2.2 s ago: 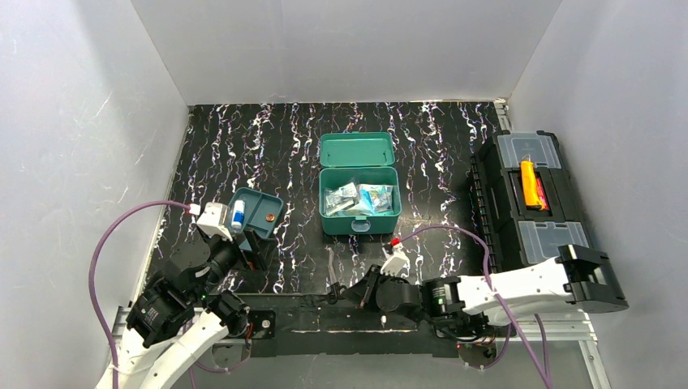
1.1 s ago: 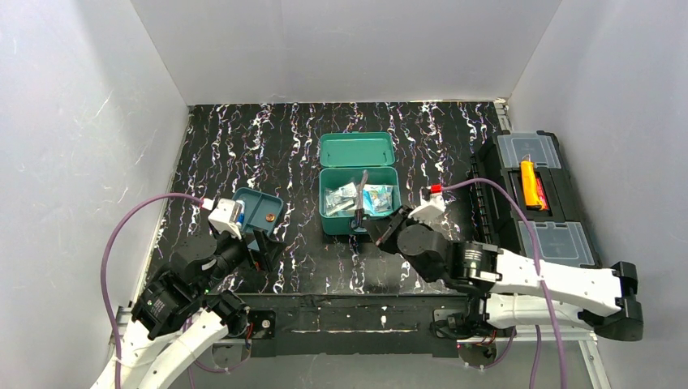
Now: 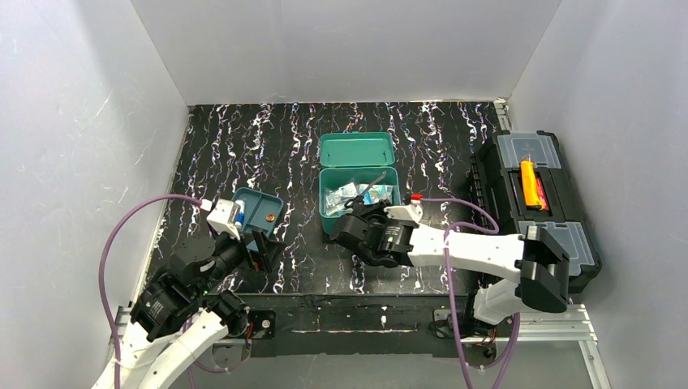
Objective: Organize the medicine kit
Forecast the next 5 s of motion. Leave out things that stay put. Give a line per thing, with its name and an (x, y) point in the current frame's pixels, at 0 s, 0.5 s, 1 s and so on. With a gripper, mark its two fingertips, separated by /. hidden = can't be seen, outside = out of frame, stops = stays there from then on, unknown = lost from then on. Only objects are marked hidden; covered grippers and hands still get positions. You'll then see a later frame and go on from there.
robot's left gripper: (257, 233)/(286, 243) (257, 233)/(286, 243) (258, 232)/(286, 242) (257, 232)/(286, 240) (249, 235)/(282, 234) (245, 237)/(276, 225) (249, 235)/(272, 216) (247, 235)/(263, 218) (249, 232)/(260, 221) (251, 229)/(256, 224) (254, 229)/(254, 229)
robot's right gripper: (360, 205)/(361, 206) (355, 200)/(356, 201) (345, 195)/(349, 202) (357, 176)/(366, 185) (353, 188)/(368, 189) (376, 208)/(388, 206) (389, 231)/(399, 229) (387, 242)/(396, 239) (386, 244)/(395, 241) stops

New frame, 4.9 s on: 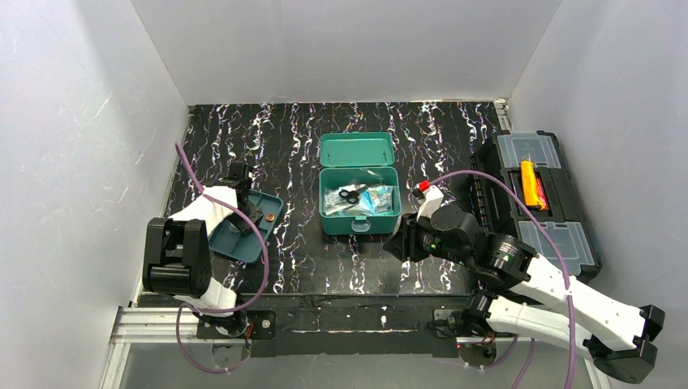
blue divided tray: (247, 225) (248, 225) (249, 212) (262, 177) (293, 162) (330, 166) (348, 172) (355, 177) (361, 182) (360, 188) (358, 191)
robot's left gripper: (251, 231)/(255, 227) (254, 231)/(254, 231) (250, 215)/(250, 215) (258, 176)/(258, 176) (300, 171)/(300, 171) (342, 175)/(342, 175) (352, 182)/(352, 182) (359, 189)/(359, 189) (364, 193)/(364, 193) (360, 198)/(360, 198) (358, 203)/(358, 203)
robot's right gripper: (384, 245)/(392, 242) (386, 247)/(394, 244) (388, 248)/(395, 246) (400, 250)/(407, 249) (414, 253)/(424, 251) (419, 256)/(429, 255) (422, 261)/(431, 260) (424, 264)/(433, 263) stops

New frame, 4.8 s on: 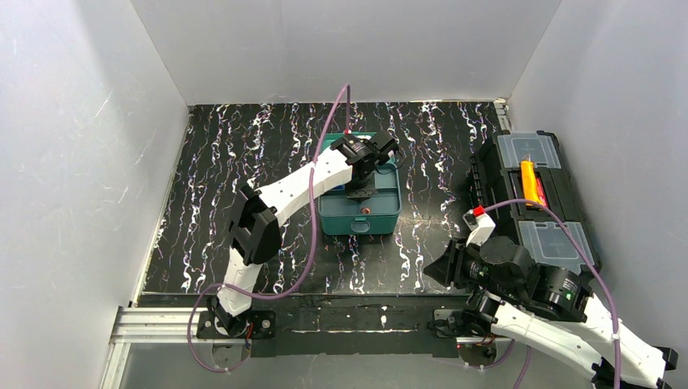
green medicine box with hinged lid: (359, 186) (357, 187) (347, 200) (339, 212) stops
blue divided tray: (359, 190) (357, 193) (347, 209) (338, 223) stops
robot's left gripper: (360, 199)/(360, 199) (358, 204)/(358, 204) (348, 220)/(348, 220) (339, 235)/(339, 235) (331, 238)/(342, 239) (298, 220)/(318, 223) (282, 235)/(300, 233) (292, 235)/(303, 234) (298, 234)/(300, 234) stops
robot's right gripper: (424, 269)/(433, 268) (422, 269)/(431, 268) (418, 269)/(428, 268) (409, 266)/(422, 265) (394, 245)/(416, 243) (391, 213)/(415, 215) (388, 193)/(409, 198) (386, 183)/(405, 190) (384, 181)/(402, 188) (378, 177)/(394, 188) (369, 162)/(383, 173)

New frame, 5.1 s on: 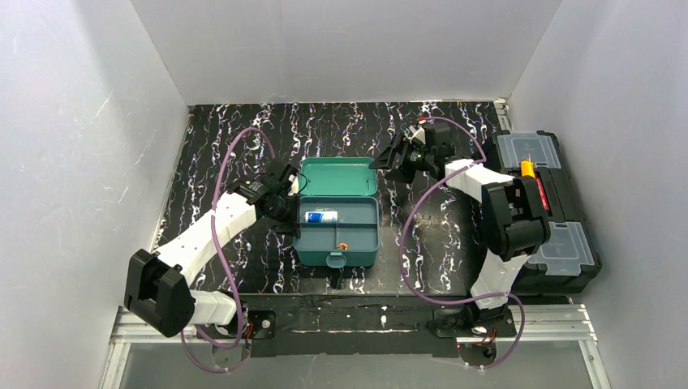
green medicine box with hinged lid: (338, 213) (338, 213) (339, 210) (341, 205) (344, 203) (344, 210) (342, 221) (341, 231) stops
robot's left gripper: (298, 234)/(299, 234) (300, 234)/(301, 234) (302, 234)/(303, 234) (302, 233)/(303, 233) (303, 226)/(307, 226) (298, 211)/(312, 211) (276, 221)/(293, 221) (275, 225)/(294, 225) (295, 184)/(322, 186) (319, 170)/(345, 173) (318, 178)/(338, 177)
robot's right gripper: (370, 164)/(385, 175) (364, 159)/(375, 171) (362, 153)/(369, 163) (364, 144)/(369, 152) (364, 150)/(369, 154) (362, 167)/(370, 165) (362, 191)/(371, 187) (375, 213)/(386, 206) (389, 249)/(404, 246) (386, 279)/(397, 278) (375, 265)/(377, 266)

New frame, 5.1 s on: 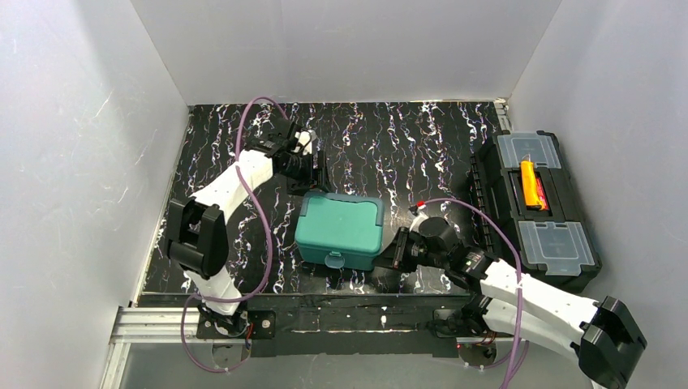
green medicine box with hinged lid: (340, 231) (336, 239) (339, 245) stops
robot's left gripper: (314, 194)/(332, 193) (303, 206)/(320, 204) (293, 220)/(312, 218) (292, 219)/(312, 217) (310, 232)/(328, 232) (313, 242)/(331, 242) stops
robot's right gripper: (373, 260)/(375, 261) (374, 238)/(376, 240) (376, 212)/(379, 214) (387, 209)/(397, 213) (386, 235)/(394, 241) (382, 239)/(389, 245) (380, 235)/(385, 242) (381, 234)/(385, 239) (381, 237)/(383, 239) stops

